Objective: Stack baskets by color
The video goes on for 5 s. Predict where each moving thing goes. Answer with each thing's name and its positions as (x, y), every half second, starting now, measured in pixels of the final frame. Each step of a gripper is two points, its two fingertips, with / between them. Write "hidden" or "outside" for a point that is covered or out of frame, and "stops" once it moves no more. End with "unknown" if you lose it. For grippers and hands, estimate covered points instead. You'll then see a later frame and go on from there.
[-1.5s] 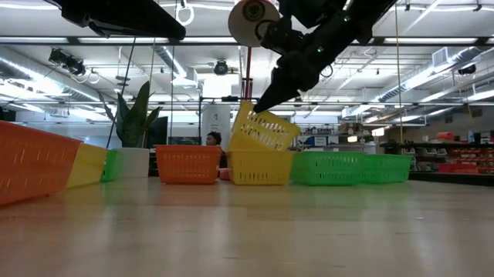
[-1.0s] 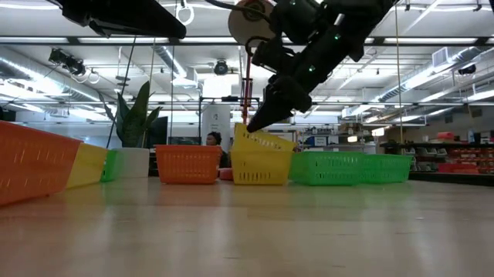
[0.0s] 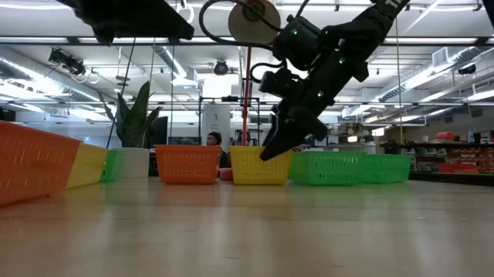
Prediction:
robot's left gripper: (193, 34)/(193, 34) (174, 106)/(174, 106) (155, 131)/(155, 132) (148, 141)/(148, 141) (165, 145)/(165, 145) (180, 137)/(180, 137) (141, 162)/(141, 162) (165, 159)/(166, 159) (167, 152)/(167, 152) (172, 121)/(173, 121) (195, 90)/(196, 90)
robot's right gripper: (261, 156)/(259, 153) (251, 151)/(250, 150) (249, 150)/(248, 148) (290, 106)/(289, 106) (377, 107)/(374, 110) (388, 102)/(383, 106) (387, 100)/(382, 104) (386, 99)/(381, 103) (388, 101)/(383, 105) (376, 113)/(378, 114) (362, 143)/(366, 142)

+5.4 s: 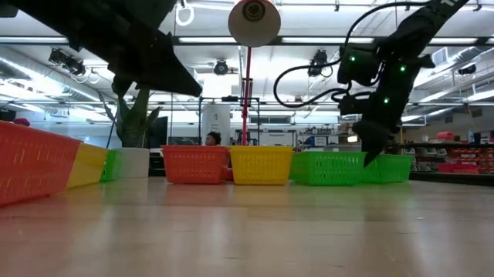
green plastic basket: (378, 168) (359, 134) (330, 117) (329, 148) (330, 161) (325, 164) (320, 164) stops
robot's left gripper: (200, 93)/(200, 93) (199, 94)/(200, 94) (199, 94)/(200, 94) (199, 94)/(199, 94) (199, 94)/(199, 94) (199, 94)/(199, 94) (199, 94)/(199, 94) (180, 91)/(180, 91) (77, 120)/(77, 120) outside outside
robot's right gripper: (362, 165)/(366, 162) (368, 145)/(369, 145) (345, 115)/(344, 115) (346, 145)/(344, 144) (359, 114)/(356, 114) (372, 157)/(373, 157) (364, 150)/(364, 150) (356, 115)/(356, 117) (348, 92)/(345, 93) (343, 93)/(340, 94) (340, 90)/(337, 91)

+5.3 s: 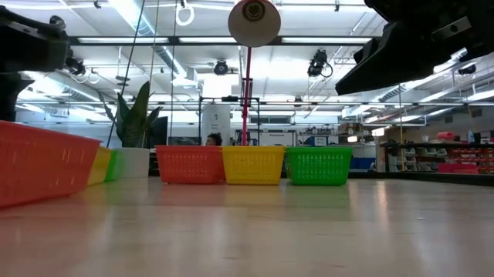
yellow plastic basket: (72, 164) (75, 164) (77, 164) (84, 156) (135, 137) (211, 113) (256, 111) (254, 137) (254, 144) (258, 153) (258, 158)
robot's left gripper: (1, 142)/outside (25, 144)/(17, 148) (46, 144)/(35, 151) (54, 161)/(51, 164) (110, 79)/(110, 79) (227, 94)/(227, 94) (254, 110)/(254, 110) (250, 139)/(250, 139) (249, 139)/(249, 141) (266, 104)/(269, 105) (210, 94)/(210, 96)
robot's right gripper: (340, 90)/(337, 91) (340, 89)/(337, 91) (361, 70)/(356, 73) outside outside outside outside outside outside outside outside

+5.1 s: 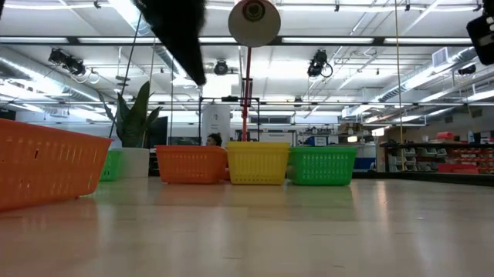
orange plastic basket: (40, 163) (40, 163) (40, 163) (40, 163) (42, 161) (78, 115) (149, 65) (183, 94) (188, 117) (193, 136) (198, 137)
robot's left gripper: (204, 84)/(203, 85) outside outside outside outside (16, 109)/(14, 109) (167, 71)/(166, 71) (181, 108)/(181, 109) (189, 131)/(189, 131) (195, 135)/(195, 135) (203, 137)/(202, 137)
robot's right gripper: outside outside/(492, 49) (447, 44)/(438, 48) (443, 46)/(435, 50) stops

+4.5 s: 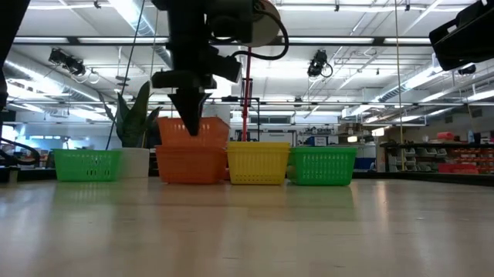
orange plastic basket: (193, 136) (198, 137) (198, 151) (198, 154) (198, 158) stops
green plastic basket: (88, 165) (88, 165) (88, 165) (88, 165) (88, 165) (88, 165) (83, 163) (70, 159) (122, 98) (249, 115) (364, 150)
robot's left gripper: (195, 135)/(195, 135) (203, 137)/(202, 137) (206, 137)/(204, 137) (204, 117)/(203, 117) (189, 64)/(189, 59) (134, 97)/(134, 99) (71, 151)/(73, 157) (66, 162)/(66, 162) (106, 74)/(106, 73) (212, 103)/(212, 102) (361, 134)/(366, 132)
robot's right gripper: (443, 49)/(435, 53) (443, 49)/(435, 53) (443, 49)/(435, 53) (443, 49)/(435, 53) (444, 50)/(435, 54) (444, 51)/(436, 55) (427, 58)/(420, 61) (421, 57)/(415, 60) (406, 49)/(401, 53) (405, 37)/(400, 41) (444, 34)/(435, 39)

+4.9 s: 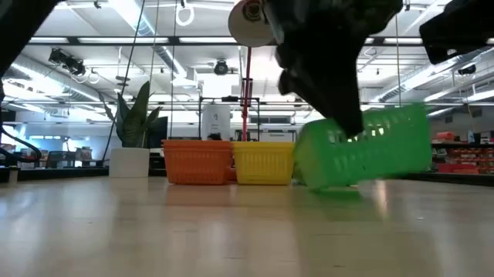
orange plastic basket: (198, 158) (198, 158) (198, 158) (198, 158) (198, 158) (197, 158) (195, 158) (195, 158) (194, 156) (191, 151) (193, 151)
green plastic basket: (363, 147) (371, 162) (374, 168) (375, 163) (363, 135) (335, 116) (323, 143) (327, 155) (328, 159) stops
robot's left gripper: (351, 137)/(354, 135) (365, 98)/(380, 86) (310, 120)/(312, 114) (258, 75)/(261, 68) (223, 102)/(226, 97) (236, 103)/(240, 99) (236, 103)/(240, 99) (236, 103)/(240, 98) (223, 65)/(225, 63) (172, 123)/(172, 123) (177, 159)/(177, 159)
robot's right gripper: (426, 35)/(419, 39) (473, 49)/(461, 57) (405, 89)/(390, 99) (396, 170)/(384, 170) (409, 141)/(408, 140) (340, 132)/(340, 132) (334, 142)/(334, 142) (337, 138)/(334, 136) (378, 130)/(377, 129) (375, 164)/(375, 164) (364, 176)/(364, 177)

